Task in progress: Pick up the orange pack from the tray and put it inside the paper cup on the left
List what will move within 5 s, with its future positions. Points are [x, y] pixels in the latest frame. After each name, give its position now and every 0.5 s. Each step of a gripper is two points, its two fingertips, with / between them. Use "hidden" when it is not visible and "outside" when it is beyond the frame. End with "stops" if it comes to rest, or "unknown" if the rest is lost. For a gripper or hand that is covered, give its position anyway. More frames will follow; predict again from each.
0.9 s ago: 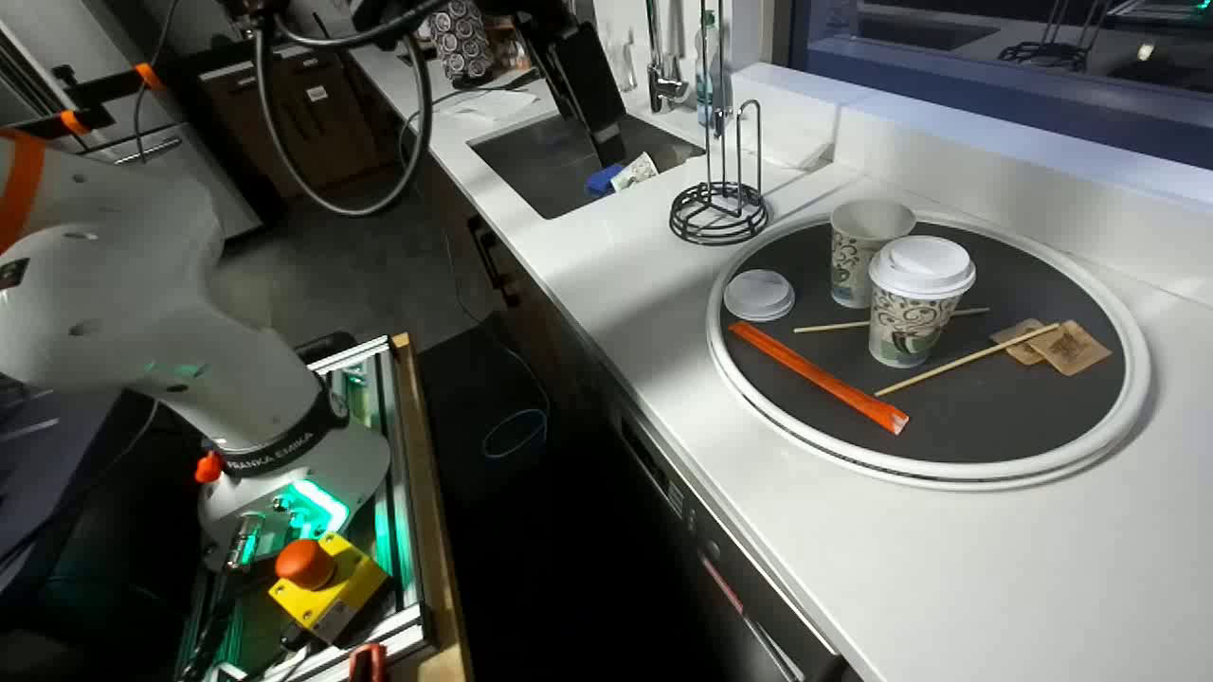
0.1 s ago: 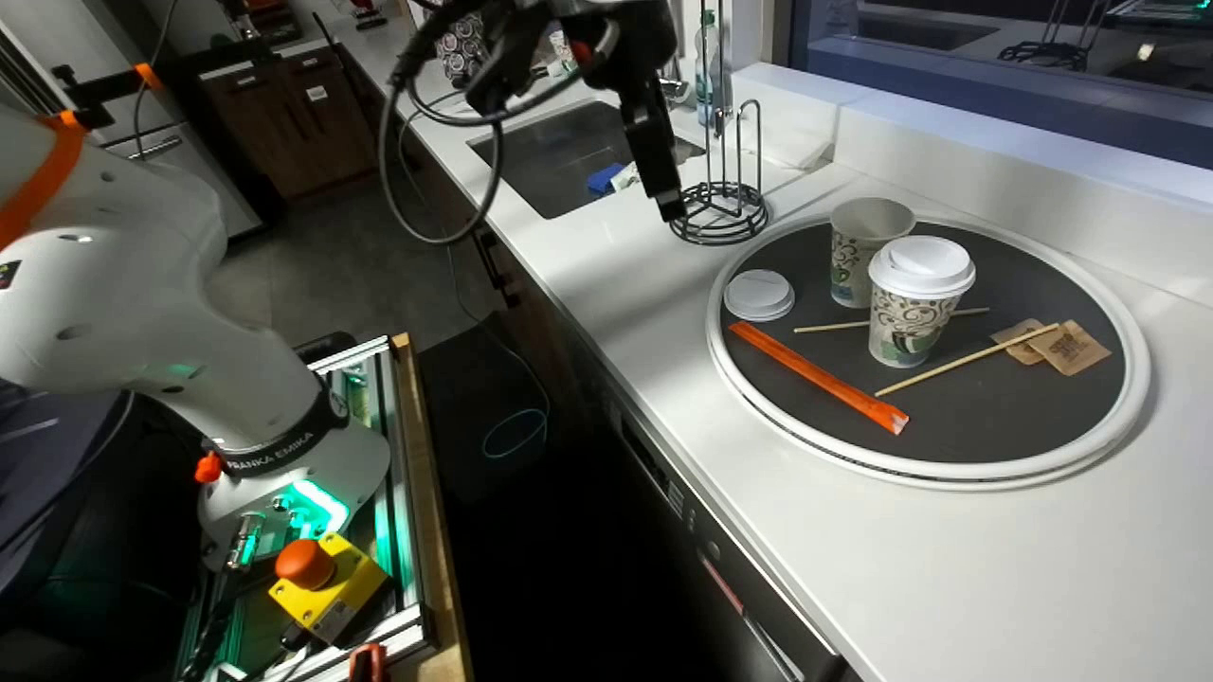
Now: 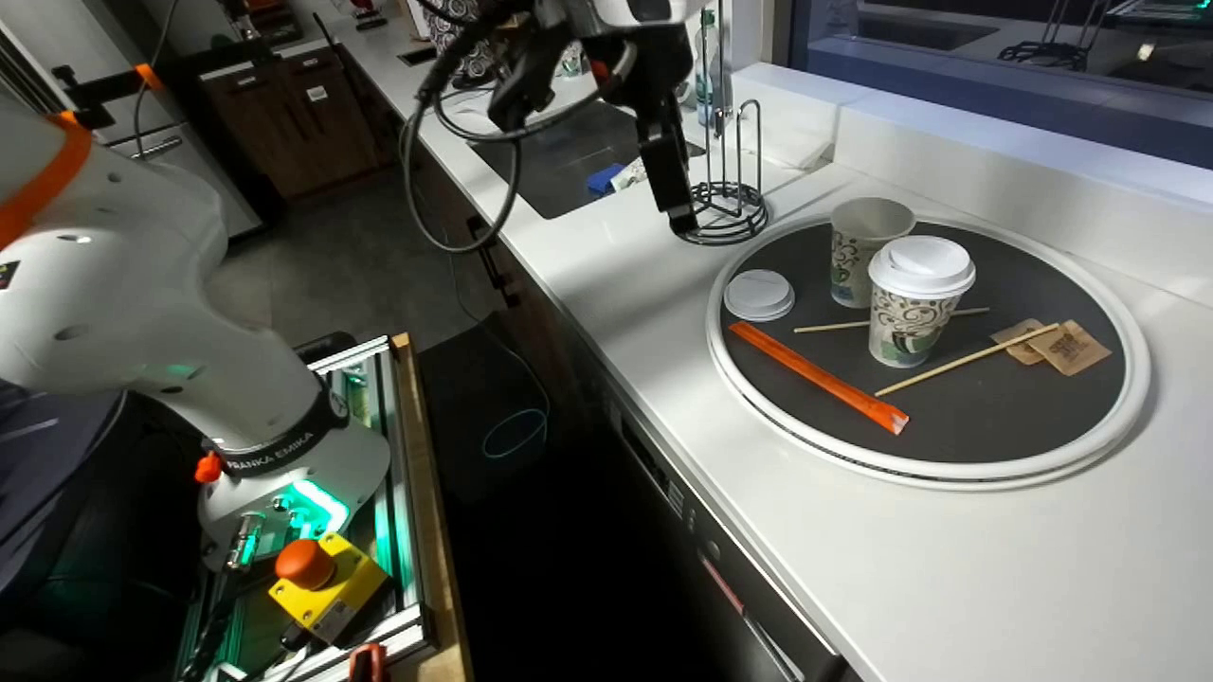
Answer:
long orange packet: [819, 377] [819, 377] [819, 377] [819, 377] [819, 377] [820, 376] [829, 364] [832, 334] [849, 175] [859, 95] [865, 58]
gripper: [687, 230]/[679, 177] [724, 313]/[730, 257] [727, 330]/[737, 273] [753, 379]/[768, 325] [791, 376]/[803, 336] [799, 382]/[811, 348] [812, 371]/[813, 367] [811, 355]/[811, 355] [829, 216]/[829, 216] outside outside

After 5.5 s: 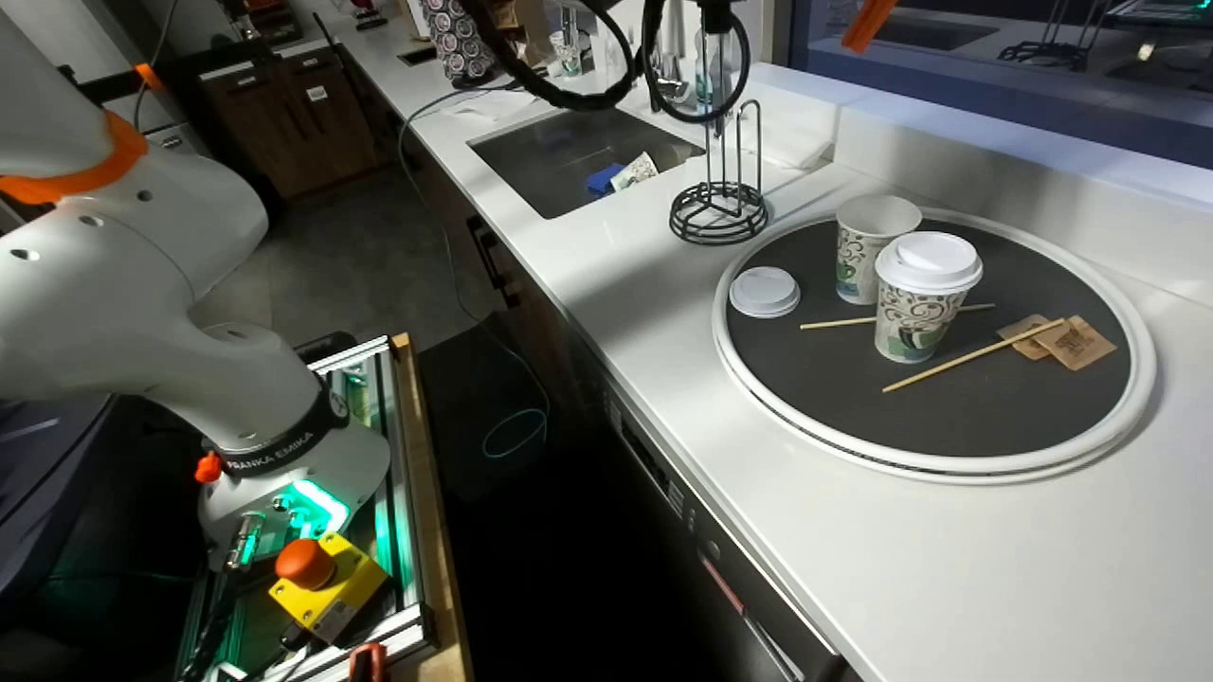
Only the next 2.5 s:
long orange packet: [872, 17] [895, 50] [919, 84] [945, 112] [933, 184] [921, 199]
gripper: outside outside [966, 67]/[966, 67] [953, 141]/[953, 140] [969, 151]/[964, 144] [970, 126]/[958, 103]

